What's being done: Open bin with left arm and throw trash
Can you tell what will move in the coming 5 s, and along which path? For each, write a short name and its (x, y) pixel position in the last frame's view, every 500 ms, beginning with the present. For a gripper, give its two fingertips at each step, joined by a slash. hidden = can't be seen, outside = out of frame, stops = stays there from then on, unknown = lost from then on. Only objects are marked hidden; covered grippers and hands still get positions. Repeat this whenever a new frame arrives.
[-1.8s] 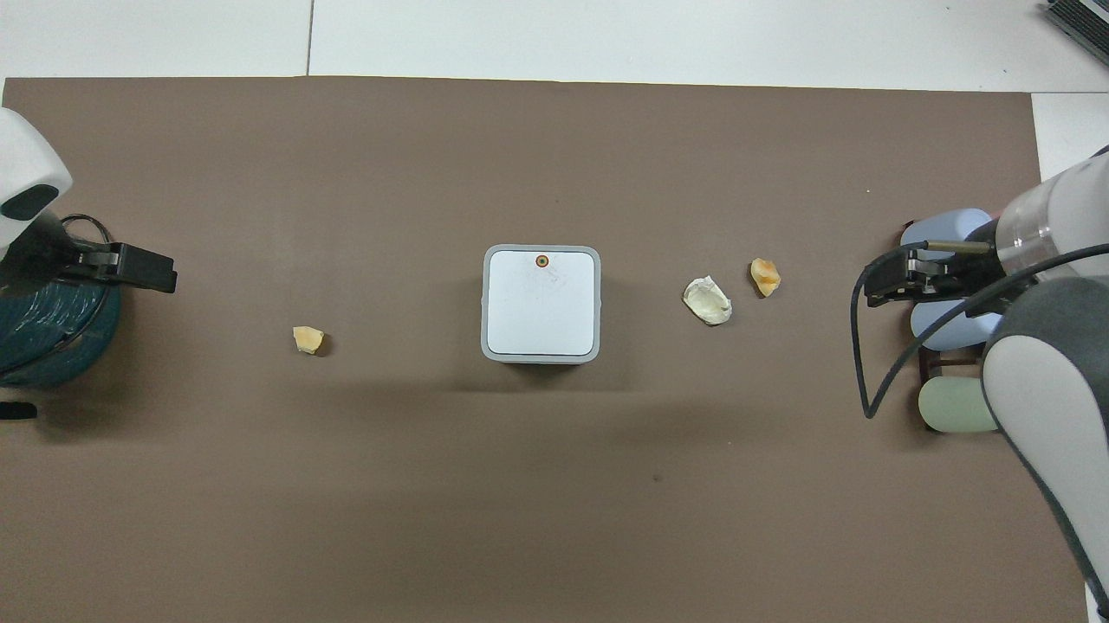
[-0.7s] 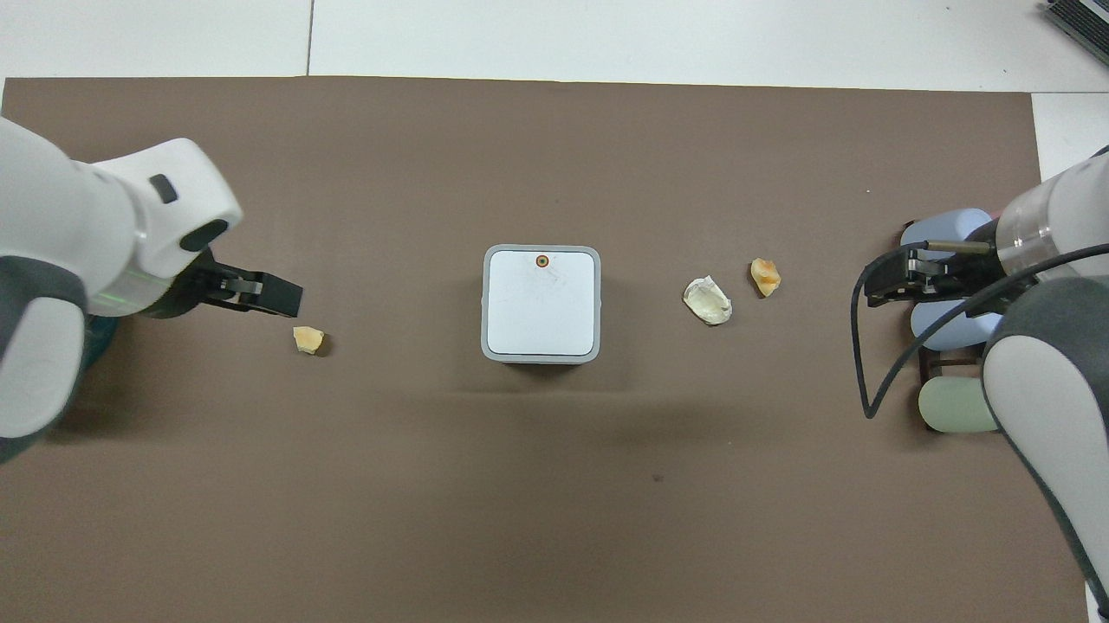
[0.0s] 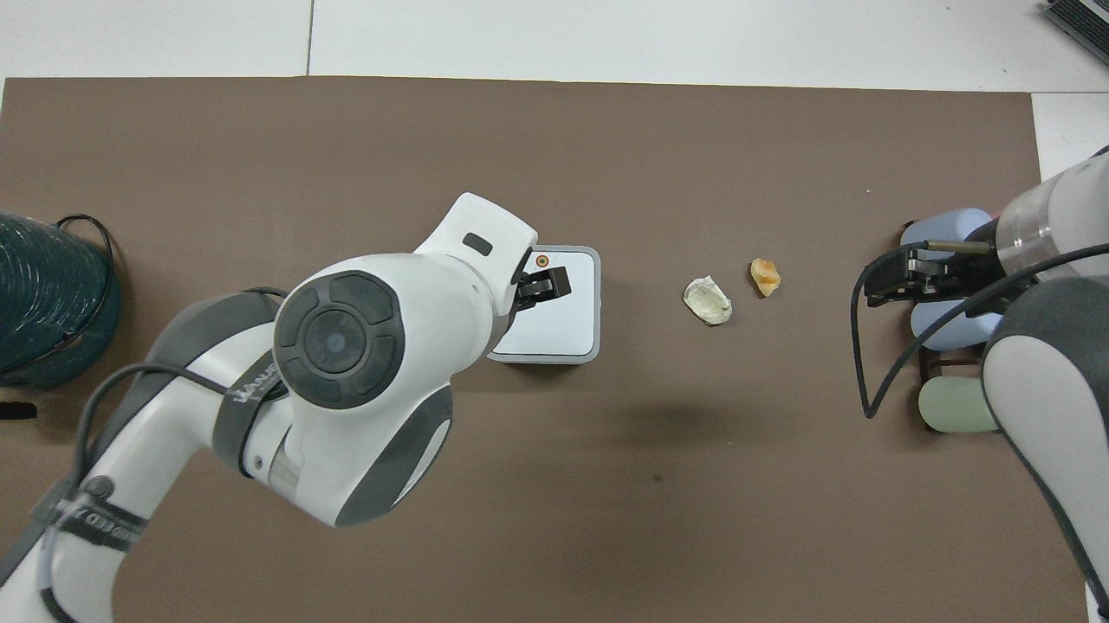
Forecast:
white bin lid: (541, 303) (541, 303) (541, 303) (541, 303) (541, 303) (541, 303) (541, 304) (541, 315) (541, 341) stops
robot's left gripper: (542, 281)/(471, 299) (542, 263)/(520, 270) (536, 265)/(532, 267) (542, 263)/(538, 265) (547, 267)/(543, 268) (548, 266)/(544, 267) (524, 250)/(520, 252) (473, 267)/(468, 268) (362, 257)/(354, 259) (277, 243)/(253, 246) (274, 239)/(194, 240)
robot's right gripper: (966, 306)/(874, 297) (966, 306)/(874, 297) (966, 306)/(874, 297) (966, 306)/(874, 297) (966, 306)/(874, 297) (966, 306)/(874, 297) (966, 306)/(874, 297) (964, 306)/(872, 297) (960, 305)/(869, 297) (940, 268)/(855, 259) (851, 243)/(784, 236)

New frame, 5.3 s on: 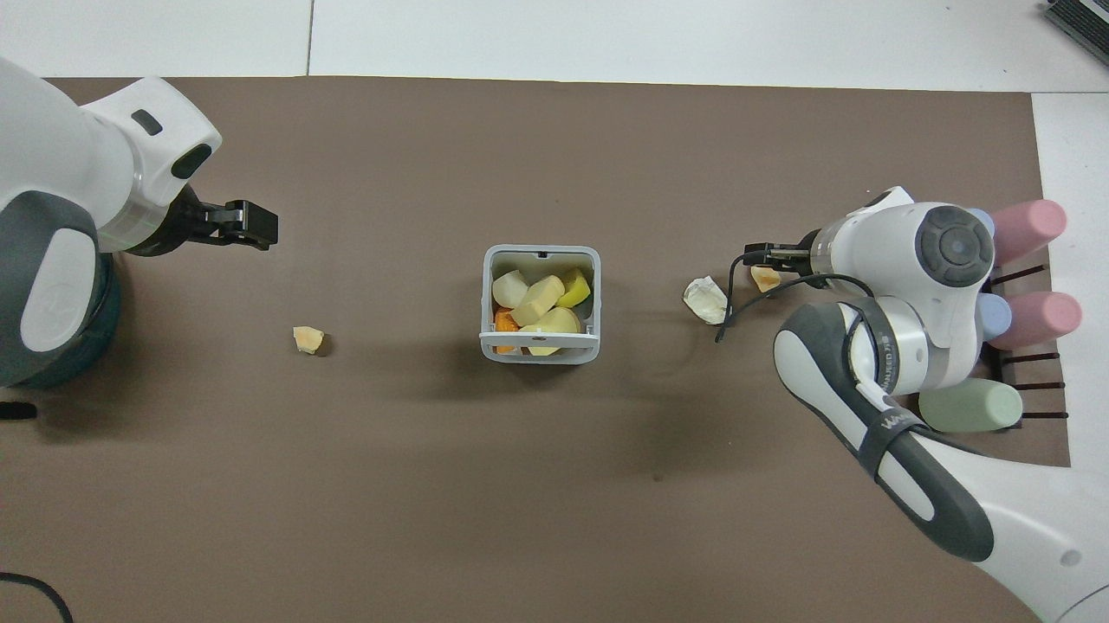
orange food scrap: (764, 275) (762, 273) (764, 227) (701, 209) (609, 234) (570, 256) hidden hidden hidden hidden hidden
yellow food scrap: (308, 339) (308, 339) (308, 339) (308, 339) (308, 339) (308, 339) (308, 339) (308, 339) hidden hidden (343, 332)
robot's left gripper: (256, 236)/(166, 238) (251, 243)/(161, 243) (254, 252)/(165, 251) (257, 253)/(169, 253) (258, 265)/(175, 266) (287, 286)/(213, 286) (294, 310)/(227, 311) (309, 321)/(251, 326) (330, 334)/(278, 339) (355, 340)/(312, 346) (346, 340)/(327, 342)
robot's right gripper: (811, 267)/(752, 261) (777, 285)/(748, 284) (766, 239)/(763, 239) (704, 218)/(701, 217) (594, 261)/(591, 260) (565, 280)/(561, 279) (580, 306)/(533, 293) (642, 267)/(572, 254) (718, 258)/(655, 259) (727, 288)/(695, 292) (710, 286)/(709, 286)

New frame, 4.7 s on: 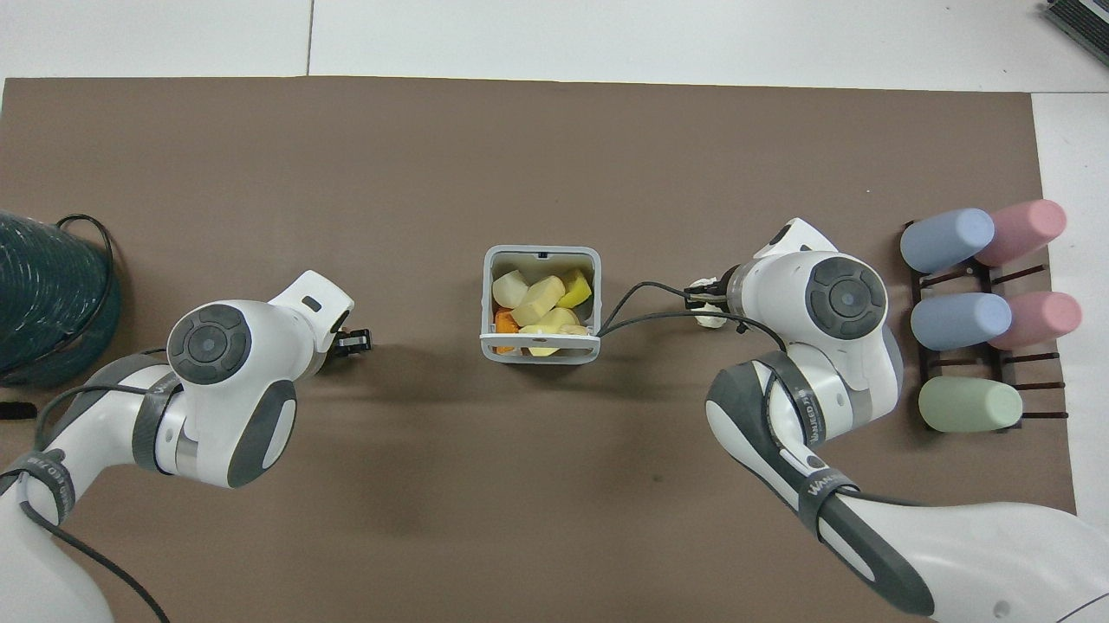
yellow food scrap: hidden (343, 332) hidden hidden hidden hidden hidden (532, 273) stops
crumpled white paper: (709, 301) (704, 283) (705, 251) (723, 246) (734, 244) (725, 247) (677, 261) (586, 290) (547, 311) stops
robot's left gripper: (353, 340)/(316, 345) (344, 340)/(332, 341) (351, 316)/(349, 316) (440, 285)/(438, 285) (520, 298)/(517, 299) (550, 285)/(500, 301) (530, 262)/(459, 287) (370, 218)/(293, 234) (227, 216)/(141, 223) (218, 230)/(128, 235) (217, 236)/(127, 242)
robot's right gripper: (721, 290)/(704, 292) (708, 273)/(707, 273) (713, 239)/(711, 239) (736, 229)/(735, 229) (744, 231)/(742, 231) (740, 232)/(738, 232) (695, 245)/(694, 245) (589, 276)/(588, 276) (571, 295)/(543, 293) (660, 249)/(589, 238) (779, 259)/(703, 244)

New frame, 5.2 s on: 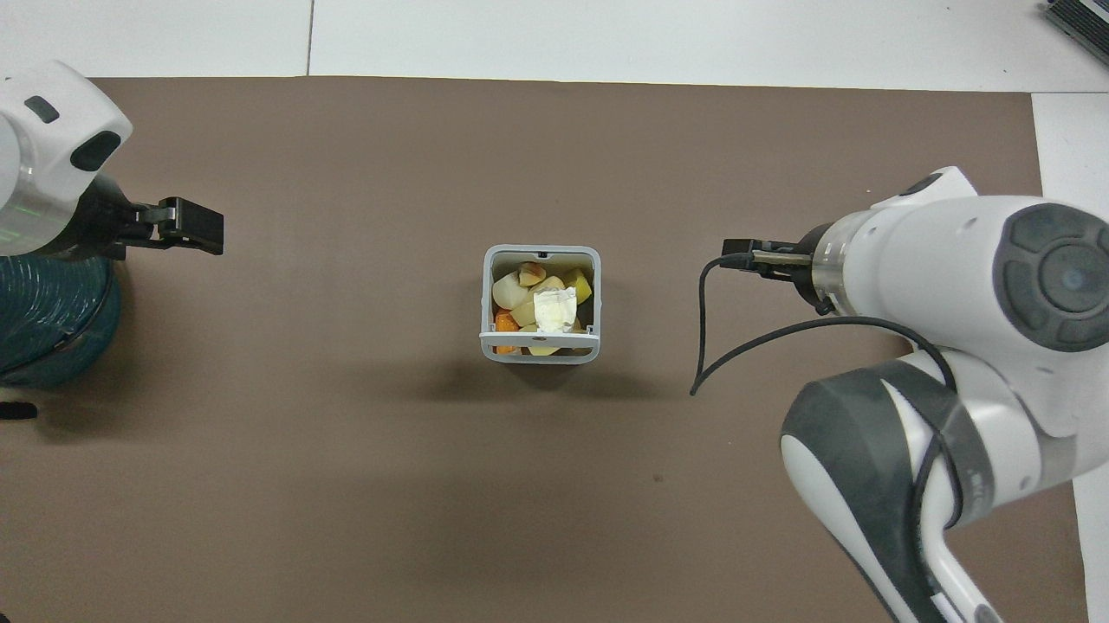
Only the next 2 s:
robot's left gripper: (211, 240)/(118, 245) (197, 240)/(101, 245) (188, 241)/(93, 245) (189, 241)/(93, 245) (205, 248)/(110, 248)
robot's right gripper: (815, 270)/(736, 257) (895, 264)/(806, 257) (981, 256)/(887, 240) (1020, 259)/(924, 239) (997, 278)/(901, 264)

